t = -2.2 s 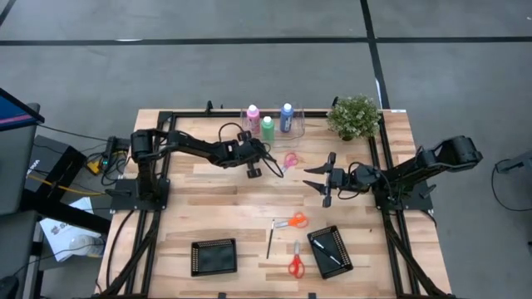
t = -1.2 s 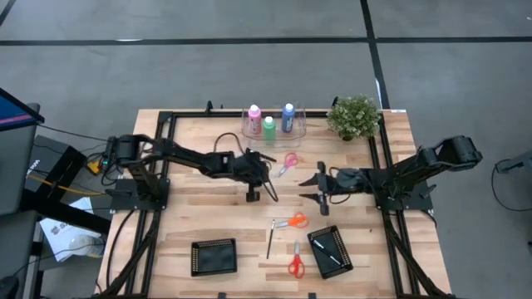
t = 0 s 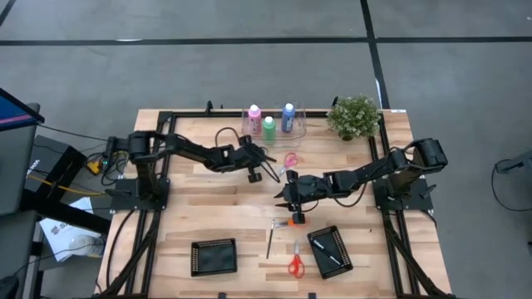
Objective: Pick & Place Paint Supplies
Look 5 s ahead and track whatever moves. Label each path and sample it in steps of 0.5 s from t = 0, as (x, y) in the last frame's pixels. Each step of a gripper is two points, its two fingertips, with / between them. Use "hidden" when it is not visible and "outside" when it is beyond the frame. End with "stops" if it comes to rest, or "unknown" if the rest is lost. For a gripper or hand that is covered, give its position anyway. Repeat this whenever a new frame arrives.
black and white marker: (263, 155) hidden (263, 149) (263, 149) (265, 149) (269, 152) (271, 155) (272, 158) (273, 161) stops
robot's left gripper: (263, 156)/(263, 156) (265, 157)/(265, 157) (264, 169)/(264, 169) (244, 151)/(244, 151) (244, 149)/(244, 149) (253, 162)/(253, 162) (249, 150)/(249, 150) (262, 162)/(262, 162) (266, 180)/(266, 180) (264, 173)/(264, 176) (265, 170)/(262, 178)
robot's right gripper: (275, 205)/(275, 199) (278, 211)/(277, 205) (281, 215)/(279, 209) (275, 227)/(273, 221) (274, 225)/(273, 221) (276, 225)/(275, 221) (276, 225)/(275, 221) (276, 225)/(275, 221) (278, 223)/(277, 219) (278, 224)/(277, 217) (285, 226)/(280, 210)

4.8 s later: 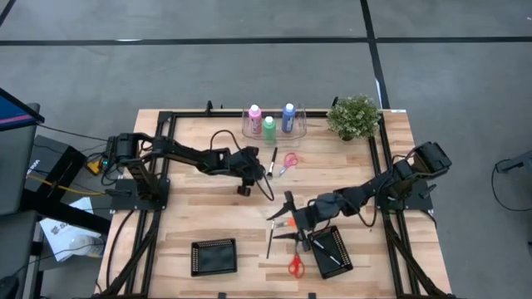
black and white marker: (273, 162) (273, 162) hidden hidden hidden (279, 171) (280, 177) (281, 176) (289, 195) (302, 223) (315, 241)
pink scissors: (288, 164) (288, 164) (288, 164) (291, 167) (293, 171) (295, 175) (298, 179) stops
robot's left gripper: (263, 170)/(262, 178) (267, 164)/(264, 172) (273, 167)/(275, 172) (268, 166)/(271, 171) (266, 176)/(266, 177) (265, 180)/(265, 181) (269, 179)/(269, 180) (273, 182)/(273, 183) (283, 194)/(283, 195) (293, 220)/(292, 221) (312, 239)/(311, 240)
robot's right gripper: (273, 236)/(268, 220) (303, 215)/(300, 200) (308, 217)/(304, 202) (310, 223)/(306, 208) (310, 223)/(307, 207) (310, 222)/(307, 207) (310, 222)/(307, 207) (315, 227)/(311, 210) (320, 205)/(318, 190) (328, 174)/(332, 160) (328, 167)/(333, 153)

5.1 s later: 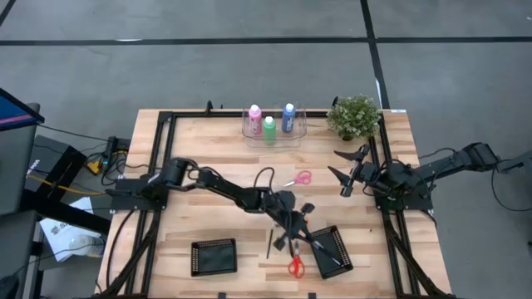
black and white marker: (318, 245) (326, 248) (326, 246) (329, 252) stops
robot's left gripper: (314, 242)/(313, 243) (320, 245)/(320, 246) (320, 239)/(319, 241) (321, 238)/(317, 242) (303, 218)/(303, 223) (276, 195)/(276, 199) (267, 215)/(269, 219) (269, 222)/(271, 227) (262, 221)/(264, 226) (266, 223)/(268, 227) (271, 226)/(273, 231)
robot's right gripper: (328, 166)/(334, 153) (328, 166)/(334, 153) (328, 166)/(334, 153) (328, 166)/(334, 153) (325, 177)/(329, 163) (317, 198)/(317, 183) (297, 202)/(299, 188) stops

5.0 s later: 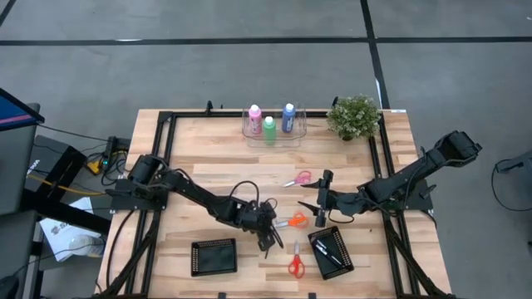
thin paintbrush: (271, 239) (269, 240) (263, 230) hidden (242, 207) (237, 203) (231, 202) (228, 200) hidden (267, 208) (278, 211)
robot's left gripper: (271, 226)/(273, 231) (272, 230)/(274, 235) (267, 228)/(267, 228) (267, 223)/(267, 223) (263, 204)/(263, 204) (247, 199)/(249, 205) (231, 192)/(237, 198) (229, 196)/(229, 196) (239, 192)/(239, 192) (252, 195)/(252, 195) (256, 197)/(256, 197)
robot's right gripper: (298, 201)/(301, 187) (299, 200)/(302, 186) (300, 202)/(303, 188) (300, 202)/(303, 188) (299, 203)/(302, 188) (299, 203)/(302, 188) (300, 203)/(303, 188) (300, 203)/(303, 188) (300, 203)/(303, 188) (301, 203)/(304, 188) (297, 212)/(296, 198)

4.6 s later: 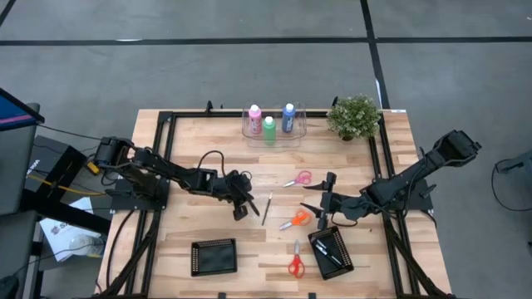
thin paintbrush: (267, 208) (281, 212) (285, 213) (286, 213) (285, 212) (282, 210) (277, 213) (271, 217) stops
robot's left gripper: (253, 197)/(253, 197) (256, 197)/(256, 197) (259, 196)/(259, 196) (261, 195)/(261, 195) (261, 195)/(261, 195) (261, 195)/(261, 195) (261, 195)/(261, 195) (245, 183)/(245, 183) (236, 180)/(236, 180) stops
robot's right gripper: (301, 202)/(304, 188) (295, 213)/(292, 200) (293, 213)/(288, 201) (290, 206)/(287, 200) (294, 205)/(293, 205) (292, 206)/(292, 206) (283, 212)/(282, 212) (277, 214)/(277, 214) (276, 209)/(276, 209) (274, 218)/(272, 211) (278, 218)/(278, 217)

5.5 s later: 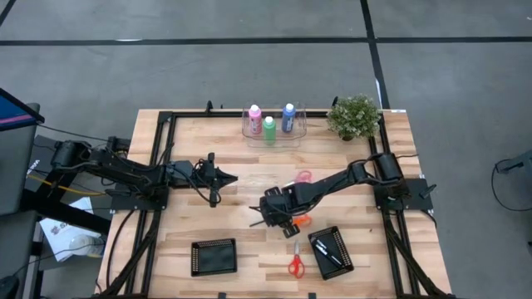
thin paintbrush: (269, 219) (270, 220) (270, 222) (293, 232) (322, 244) (338, 254) (336, 257) stops
robot's right gripper: (278, 220)/(278, 220) (274, 223)/(274, 223) (273, 221)/(273, 221) (297, 221)/(297, 221) (326, 237)/(326, 237) (342, 251)/(342, 251) (346, 256)/(346, 256) (341, 256)/(342, 250) (322, 230)/(321, 219) (309, 191)/(309, 180) (306, 186)/(306, 177)

